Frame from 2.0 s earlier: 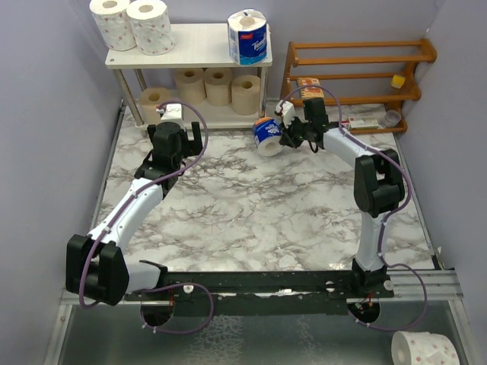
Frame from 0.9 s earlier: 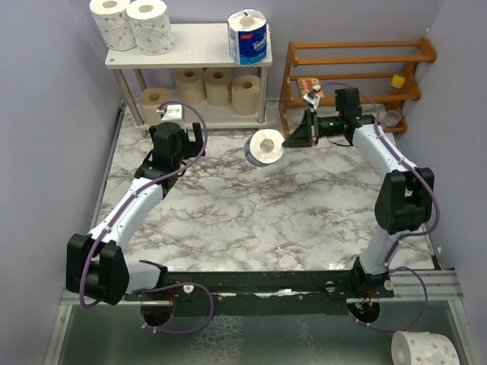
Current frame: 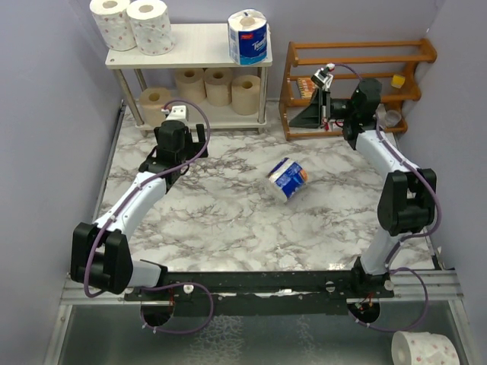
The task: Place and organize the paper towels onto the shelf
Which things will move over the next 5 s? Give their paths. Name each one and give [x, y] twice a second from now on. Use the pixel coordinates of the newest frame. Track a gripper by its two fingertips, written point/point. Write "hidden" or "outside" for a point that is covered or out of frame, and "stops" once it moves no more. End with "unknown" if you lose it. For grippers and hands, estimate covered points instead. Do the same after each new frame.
blue-wrapped paper roll: [286, 179] [275, 197] [265, 213] [265, 213] [265, 213] [266, 213] [269, 214] [272, 204] [259, 158] [236, 95] [203, 117]
robot's left gripper: [176, 145]/[203, 143] [178, 146]/[204, 144] [223, 149]/[242, 152] [252, 181]/[268, 181] [248, 193]/[266, 196] [250, 198]/[264, 201] [260, 202]/[266, 203] [260, 194]/[267, 195] [248, 153]/[257, 151] [217, 81]/[226, 74] [185, 47]/[185, 46]
robot's right gripper: [288, 125]/[288, 125] [279, 127]/[284, 123] [304, 180]/[315, 167] [318, 191]/[333, 179] stops

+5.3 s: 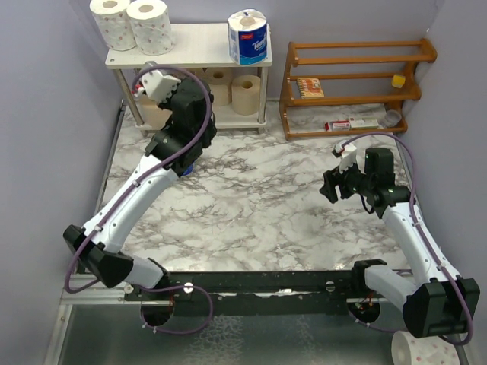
blue-wrapped paper roll: [177, 158] hidden [169, 164] [169, 164] [169, 164] [170, 164] [171, 164] [172, 163] [171, 166] stops
robot's left gripper: [184, 81]/[186, 79] [153, 120]/[179, 103] [149, 141]/[166, 119] [144, 155]/[160, 134] [149, 169]/[167, 152] [152, 168]/[166, 156] [156, 166]/[163, 159] [158, 163]/[164, 158] [155, 117]/[156, 117] [158, 147]/[170, 137] [150, 170]/[166, 158]

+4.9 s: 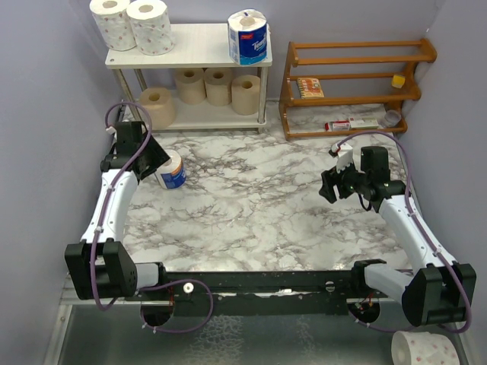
blue-wrapped paper roll: [169, 169] [169, 169] [169, 169] [171, 169] [173, 167] [172, 105] [195, 68] [196, 55] [193, 50] [190, 46] [190, 44]
robot's left gripper: [153, 168]/[167, 157] [147, 175]/[169, 160] [144, 178]/[165, 163] [154, 176]/[165, 166] [162, 171]/[165, 168] [156, 109]/[160, 105] [182, 69]/[187, 65] [171, 60]/[176, 55] [168, 40]/[173, 35] [175, 56]/[178, 50] [176, 53]/[180, 47]

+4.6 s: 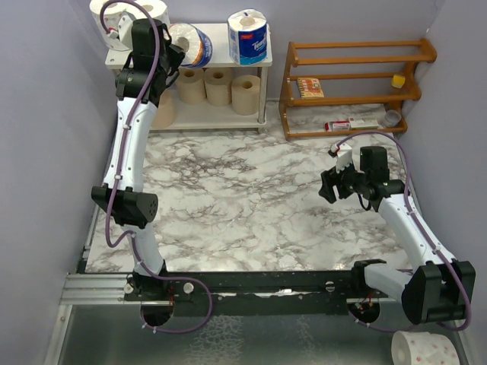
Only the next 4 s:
blue-wrapped paper roll: [189, 46] [191, 44] [192, 43] [199, 41] stops
robot's left gripper: [175, 56]/[179, 50] [176, 52]/[180, 47] [177, 50]/[181, 44] [179, 51]/[194, 26] [163, 16]/outside [163, 71]/[195, 61] [207, 118]/[236, 128] [203, 89]/[233, 97] [204, 65]/[233, 71]
robot's right gripper: [320, 192]/[334, 182] [320, 192]/[334, 182] [319, 193]/[334, 183] [319, 193]/[334, 183] [319, 193]/[334, 183] [321, 191]/[338, 181] [327, 190]/[345, 183] stops

